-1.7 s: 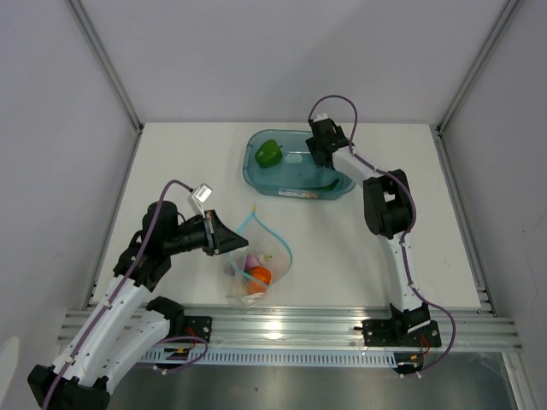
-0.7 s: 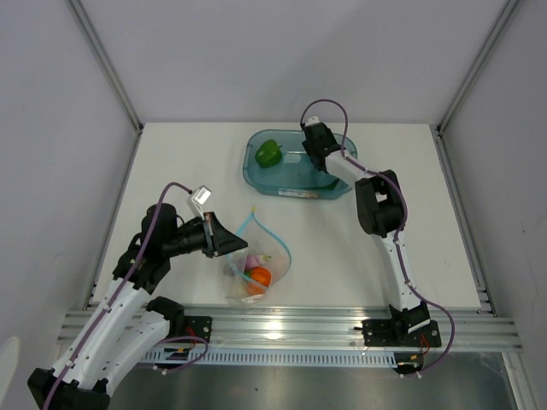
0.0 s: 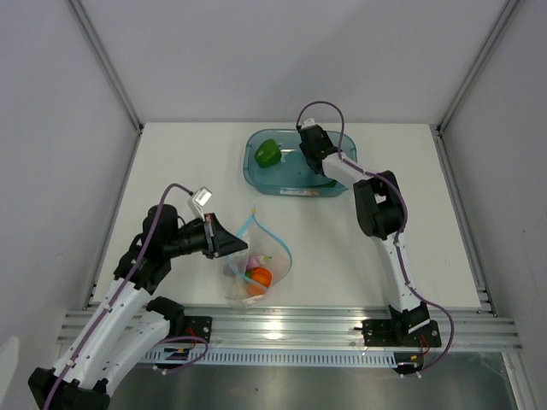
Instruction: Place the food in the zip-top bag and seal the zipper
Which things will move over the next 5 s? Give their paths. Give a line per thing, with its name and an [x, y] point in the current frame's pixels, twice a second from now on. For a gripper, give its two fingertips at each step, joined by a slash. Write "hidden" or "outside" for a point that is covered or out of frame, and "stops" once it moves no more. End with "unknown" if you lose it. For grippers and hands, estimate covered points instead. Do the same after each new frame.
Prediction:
brown egg: hidden hidden [307, 167] [314, 164] [313, 165] [318, 166] [319, 167] [318, 168] [317, 168] hidden hidden
robot's right gripper: [321, 160]/[332, 154] [318, 147]/[331, 143] [302, 185]/[302, 185] [302, 161]/[316, 158] [305, 153]/[327, 147] [304, 160]/[325, 156] [302, 165]/[322, 162] [305, 172]/[324, 169] [309, 170]/[322, 168] [308, 164]/[322, 162] [274, 189]/[289, 181]

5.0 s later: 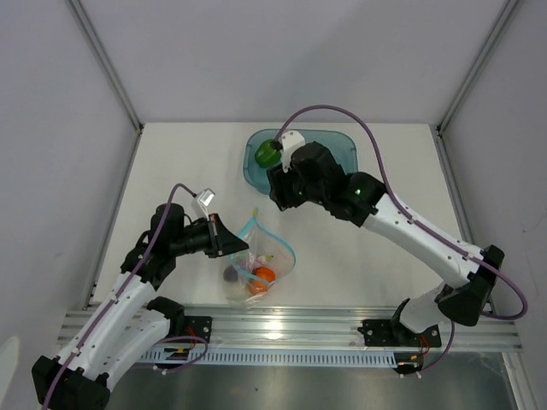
clear zip-top bag: [258, 261] [255, 261] [251, 260] [248, 259] [242, 258] stops
brown egg: hidden hidden hidden [259, 266] [252, 263] [248, 261] [248, 261] [248, 261] stops
orange round fruit: [262, 280] [259, 280] [256, 280] [253, 279] [247, 278] stops
pink-purple onion: [256, 262] [252, 262] [249, 262] [246, 262] [239, 261] [234, 260] [234, 260] [235, 260] stops
dark purple round fruit: [231, 274] [229, 275] [227, 276] [225, 277] [220, 277] stops
robot's left gripper: [248, 245]/[248, 245] [247, 244]/[247, 244] [245, 244]/[245, 244] [236, 242]/[236, 242] [223, 239]/[223, 239] [221, 240]/[221, 240] [222, 240]/[222, 240] [222, 241]/[222, 241] [223, 242]/[223, 242] stops
robot's right gripper: [272, 194]/[287, 185] [262, 249]/[275, 237] [248, 258]/[268, 239] [241, 207]/[266, 191] [260, 135]/[287, 134] [262, 136]/[285, 146] [262, 144]/[281, 159] [262, 148]/[279, 163] [264, 150]/[276, 160] [269, 153]/[270, 153] [262, 144]/[280, 156]

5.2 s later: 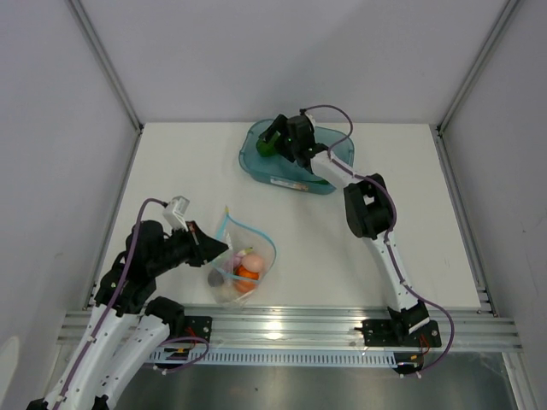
teal plastic bin: [297, 157] [297, 159] [297, 170] stops
green bell pepper: [268, 143] [268, 144] [269, 154] [270, 157] [270, 157] [271, 157] [269, 158] [271, 160] [281, 155] [278, 179] [259, 237]
long green chili pepper: [314, 181] [314, 184] [316, 197] [316, 199] [316, 199] [316, 199] [316, 199] [316, 198] [315, 198] [315, 198] hidden
robot's right gripper: [261, 137]/[279, 151] [260, 157]/[277, 169] [264, 180]/[283, 190] [265, 163]/[285, 174] [267, 155]/[287, 168] [264, 150]/[283, 163] [265, 147]/[280, 160] [267, 148]/[281, 160] [275, 139]/[293, 149] [274, 164]/[296, 159] [246, 238]/[265, 222]

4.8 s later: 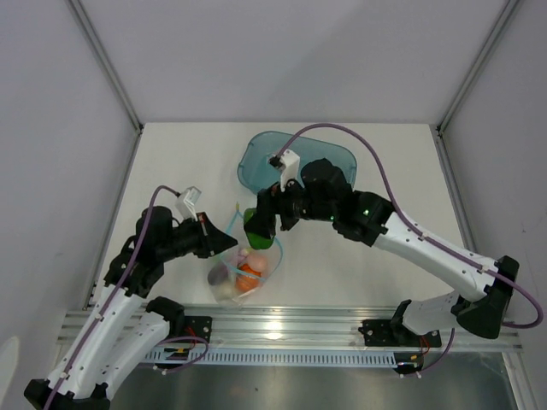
green bell pepper: [259, 229] [259, 253] [239, 274] stops
long green chili pepper: hidden [315, 198] [315, 198] [315, 198] [315, 198] [315, 198] [314, 199] [314, 192] [314, 161] [284, 204] [264, 243]
robot's right gripper: [247, 225]/[266, 210] [243, 245]/[266, 227] [275, 183]/[302, 174] [309, 166]/[323, 160] [317, 178]/[325, 172] [309, 200]/[315, 194] [309, 206]/[316, 199] [314, 199]/[315, 198] [312, 167]/[314, 166] [260, 219]/[262, 217] [262, 255]/[264, 254]

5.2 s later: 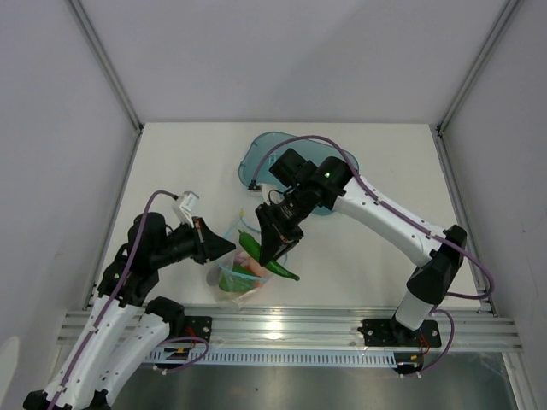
clear zip-top bag: [245, 262] [248, 264] [250, 266] [252, 266] [257, 271] [261, 278] [261, 279] [261, 283] [260, 285] stops
green bell pepper: [237, 278] [238, 282] [239, 285] [240, 286] [244, 288] [246, 294] [246, 296] [248, 297] stops
brown egg: [258, 267] [262, 269] [263, 267] [265, 270] [273, 279] [275, 290] [274, 293] [276, 300] [276, 305] stops
long green chili pepper: [265, 257] [255, 257] [242, 265] [240, 268] [243, 265] [245, 270] [246, 271] [251, 273] stops
orange round fruit: [249, 277] [252, 277] [253, 276] [254, 278] [260, 284] [262, 291] [262, 294] [265, 300] [265, 304] stops
pink-purple onion: [244, 259] [245, 261] [248, 261] [247, 264] [255, 267] [259, 276] [258, 279] [263, 282] stops
dark purple round fruit: [215, 277] [218, 277] hidden hidden hidden hidden hidden [244, 279] stops
robot's left gripper: [235, 245]/[235, 245] [235, 246]/[235, 246] [235, 247]/[235, 247] [236, 248]/[236, 248] [240, 253]/[240, 253] [244, 258]/[244, 258] [245, 260]/[245, 260] stops
robot's right gripper: [263, 264]/[266, 264] [253, 256]/[256, 256] [232, 241]/[258, 245] [265, 220]/[289, 213] [276, 224]/[294, 210] [276, 243]/[279, 222] [268, 240]/[266, 223] [263, 244]/[260, 231] [266, 254]/[261, 243] [270, 265]/[266, 257] [259, 264]/[256, 254]

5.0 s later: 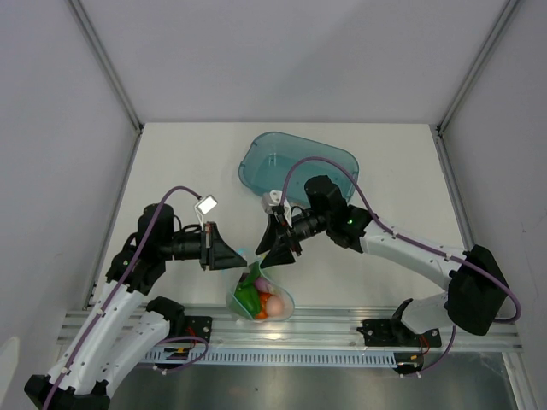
clear zip-top bag: [258, 287] [254, 286] [242, 283] [250, 279] [256, 282] [258, 284] [262, 285] [264, 286] [264, 287] stops
green bell pepper: [248, 300] [244, 301] [233, 293] [240, 286] [245, 288] [249, 285] [256, 283] [258, 283] [258, 285] stops
brown egg: [274, 306] [271, 305] [253, 305] [254, 305] stops
long green chili pepper: [251, 276] [248, 275] [241, 273] [251, 270] [261, 272] [279, 273] [287, 276] [286, 276] [286, 280] [289, 282] [289, 284]
orange round fruit: [263, 306] [261, 305] [248, 303] hidden [267, 303] [271, 304] [274, 306] stops
pink-purple onion: [263, 285] [261, 284] [256, 284] [265, 285] [270, 288] [273, 288] [275, 290] [277, 291] [278, 292] stops
robot's left gripper: [247, 262]/[247, 262] [246, 263]/[246, 263] [234, 257]/[243, 262] [221, 253]/[234, 260] [254, 227]/[263, 247] [270, 228]/[280, 250] [277, 242]/[282, 255] [275, 263]/[275, 263] [275, 267]/[275, 267] [277, 271]/[277, 271] [277, 273]/[277, 273]
robot's right gripper: [260, 265]/[256, 253] [257, 257]/[257, 257] [259, 247]/[259, 247] [277, 249]/[277, 249] [280, 257]/[280, 257] [277, 255]/[277, 255] [279, 255]/[279, 255] [283, 258]/[283, 258] [277, 276]/[288, 255] [282, 269]/[282, 264] [280, 276]/[280, 263]

